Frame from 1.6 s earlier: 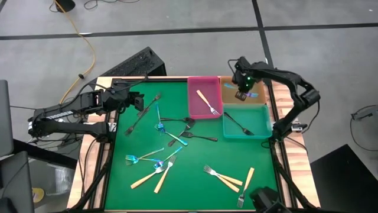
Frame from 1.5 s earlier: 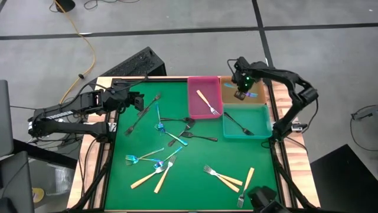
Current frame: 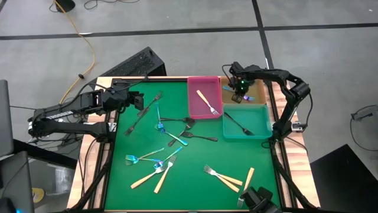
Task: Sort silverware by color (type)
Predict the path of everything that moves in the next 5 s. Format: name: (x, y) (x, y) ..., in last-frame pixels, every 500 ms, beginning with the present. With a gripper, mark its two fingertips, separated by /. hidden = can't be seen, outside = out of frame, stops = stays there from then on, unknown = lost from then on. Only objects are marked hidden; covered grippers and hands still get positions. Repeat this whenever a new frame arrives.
robot's right gripper: (240, 96)/(241, 95) (241, 98)/(242, 96) (242, 99)/(243, 97) (242, 100)/(244, 95) (236, 87)/(238, 83) (217, 91)/(219, 87) (201, 110)/(203, 105) (199, 140)/(200, 135) (212, 163)/(215, 158) (216, 171)/(218, 166) (204, 150)/(206, 145)

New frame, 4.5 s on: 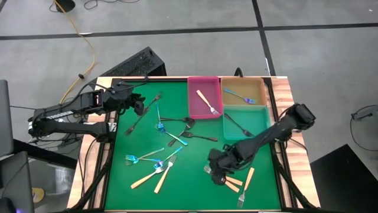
black metal fork: (198, 137) (198, 137) (198, 137) (198, 137) (198, 137) (198, 137) (198, 137) (198, 137) (198, 136) (196, 132) (189, 120)
black metal fork: (181, 133) (181, 133) (181, 133) (181, 133) (181, 133) (181, 133) (181, 133) (180, 132) (176, 130) stops
robot's right gripper: (216, 171)/(218, 166) (204, 150)/(206, 145) (195, 139)/(198, 132) (192, 138)/(193, 130) (192, 139)/(194, 131) (198, 139)/(199, 132) (199, 137)/(200, 134) (199, 136)/(199, 136) (195, 134)/(195, 134) (197, 138)/(197, 137) (196, 130)/(196, 130)

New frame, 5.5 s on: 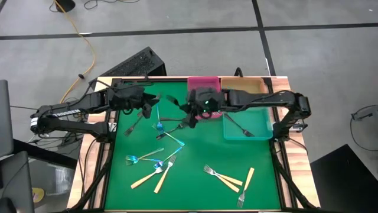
black metal fork: (182, 108) (180, 107) (177, 106) (176, 106) (174, 107) (176, 104) (176, 100) stops
robot's left gripper: (158, 96)/(160, 100) (167, 103)/(166, 108) (173, 108)/(170, 113) (176, 114)/(173, 118) (178, 113)/(178, 113) (181, 110)/(181, 110) (182, 106)/(182, 106) (179, 99)/(179, 99) (175, 97)/(175, 97) (176, 100)/(176, 100) (179, 101)/(179, 101)
robot's right gripper: (179, 109)/(180, 108) (168, 103)/(168, 103) (170, 106)/(170, 106) (170, 107)/(169, 106) (169, 107)/(168, 104) (169, 108)/(169, 101) (174, 103)/(175, 97) (176, 95)/(178, 90) (181, 94)/(183, 89) (180, 88)/(183, 82) (178, 100)/(179, 94)

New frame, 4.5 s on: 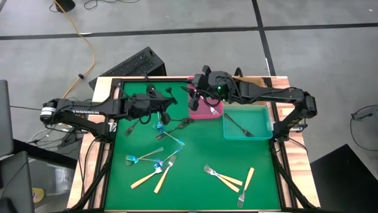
black metal fork: (174, 98) (176, 99) (180, 101) (181, 100) (181, 100) (184, 99) (211, 92) (236, 111) (243, 114) (243, 117) (244, 120)
robot's left gripper: (176, 100)/(176, 100) (179, 101)/(179, 101) (185, 104)/(185, 104) (185, 101)/(185, 101) (187, 103)/(187, 103) (185, 103)/(185, 104) (174, 102)/(176, 105) (168, 94)/(170, 97) (168, 93)/(169, 95) stops
robot's right gripper: (180, 88)/(183, 82) (178, 100)/(179, 94) (179, 102)/(181, 96) (181, 101)/(183, 95) (181, 102)/(182, 99) (183, 101)/(183, 101) (211, 97)/(211, 97) (236, 116)/(236, 116) (244, 119)/(244, 119) (250, 122)/(250, 122) (248, 124)/(248, 124)

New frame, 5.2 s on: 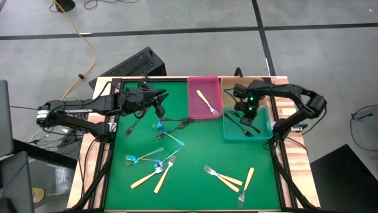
robot's left gripper: (167, 91)/(169, 93) (167, 90)/(168, 93) (167, 90)/(168, 93) (166, 89)/(168, 92) (166, 89)/(168, 92) (166, 89)/(168, 92) (167, 91)/(168, 93) (164, 96)/(166, 99) (162, 100)/(163, 103) stops
robot's right gripper: (249, 125)/(249, 125) (248, 124)/(248, 124) (246, 125)/(246, 124) (247, 126)/(248, 125) (247, 126)/(248, 125) (247, 126)/(249, 124) (242, 121)/(244, 118) (238, 113)/(240, 109) (234, 135)/(236, 130) (241, 157)/(246, 155) (248, 171)/(254, 171)

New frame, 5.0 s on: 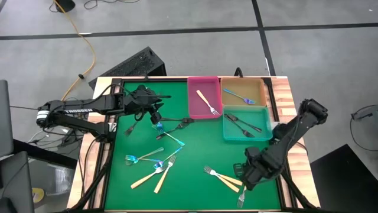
wooden-handled fork: (246, 188) (246, 188) (246, 188) (246, 188) (246, 187) (247, 186) hidden hidden hidden hidden (201, 128)
wooden-handled fork: (224, 176) (224, 176) (224, 176) (224, 176) (224, 176) (224, 176) (223, 175) (219, 172) (209, 163) stops
wooden-handled fork: (222, 179) (222, 179) (222, 179) (222, 179) (222, 179) (222, 179) (221, 179) (219, 175) (213, 161) (208, 150) (203, 140)
robot's right gripper: (248, 171)/(254, 171) (246, 175)/(251, 175) (250, 181)/(251, 177) (252, 183)/(250, 176) (251, 186)/(247, 177) (252, 187)/(248, 180) (251, 184)/(249, 182) (241, 176)/(240, 173) (227, 159)/(226, 156) (215, 150)/(215, 147) (209, 138)/(210, 136)

